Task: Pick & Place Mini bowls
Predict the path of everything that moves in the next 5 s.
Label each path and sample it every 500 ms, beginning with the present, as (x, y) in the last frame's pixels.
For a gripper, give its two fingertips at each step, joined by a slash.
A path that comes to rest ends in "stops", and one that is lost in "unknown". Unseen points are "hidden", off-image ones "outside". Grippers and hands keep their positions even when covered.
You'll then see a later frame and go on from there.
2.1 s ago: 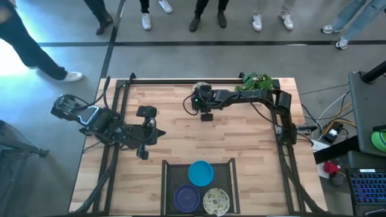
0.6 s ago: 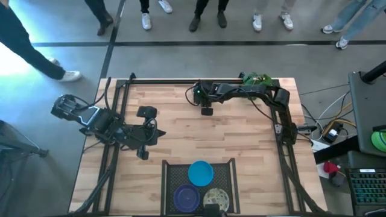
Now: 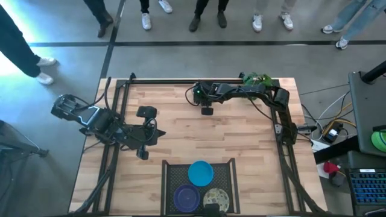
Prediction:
floral patterned mini bowl: (201, 91) (201, 91) (201, 92) (201, 93) (200, 105) (200, 119) (203, 133) (207, 146) (210, 156) (213, 165) (214, 174)
robot's right gripper: (202, 100)/(202, 97) (203, 99)/(203, 98) (202, 99)/(202, 99) (202, 102)/(202, 102) (202, 116)/(202, 116) (203, 132)/(203, 132) (204, 146)/(204, 145) (208, 159)/(208, 159) (212, 171)/(212, 171) (215, 179)/(215, 179) (214, 188)/(214, 188)

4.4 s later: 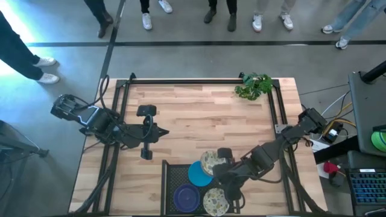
floral patterned mini bowl: (213, 163) (214, 172) (215, 181) (217, 189) (216, 191) (215, 193) (216, 195) (216, 197) (215, 198) stops
robot's right gripper: (215, 177)/(215, 177) (214, 187)/(214, 187) (216, 195)/(216, 195) (221, 203)/(221, 203) (218, 206)/(218, 206) (217, 208)/(217, 208) (220, 211)/(220, 211) stops

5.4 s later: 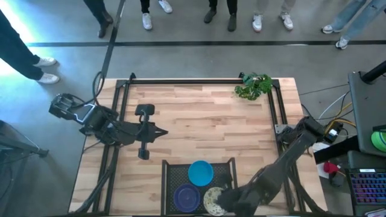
robot's left gripper: (168, 132)/(168, 132) (160, 127)/(160, 127) (148, 124)/(148, 124) (135, 119)/(135, 119) (124, 113)/(124, 113) (113, 109)/(113, 109) (106, 105)/(106, 105) (106, 106)/(106, 106) (113, 110)/(113, 110) (130, 122)/(130, 122) (141, 129)/(141, 129)
robot's right gripper: (217, 205)/(217, 205) (219, 171)/(219, 171) (234, 153)/(234, 153) (254, 141)/(254, 140) (268, 130)/(268, 130) (278, 118)/(278, 118) (283, 116)/(283, 116) (286, 112)/(286, 112) (278, 117)/(278, 117) (265, 128)/(265, 128) (255, 137)/(255, 137)

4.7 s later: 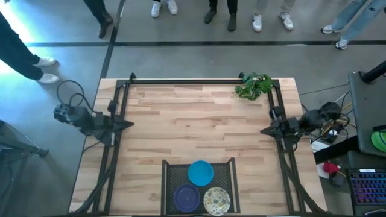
robot's left gripper: (135, 125)/(135, 125) (144, 131)/(144, 131) (148, 134)/(148, 134) (150, 135)/(150, 135) (150, 129)/(150, 129) stops
robot's right gripper: (261, 132)/(261, 132) (252, 139)/(252, 139) (249, 141)/(249, 141) stops

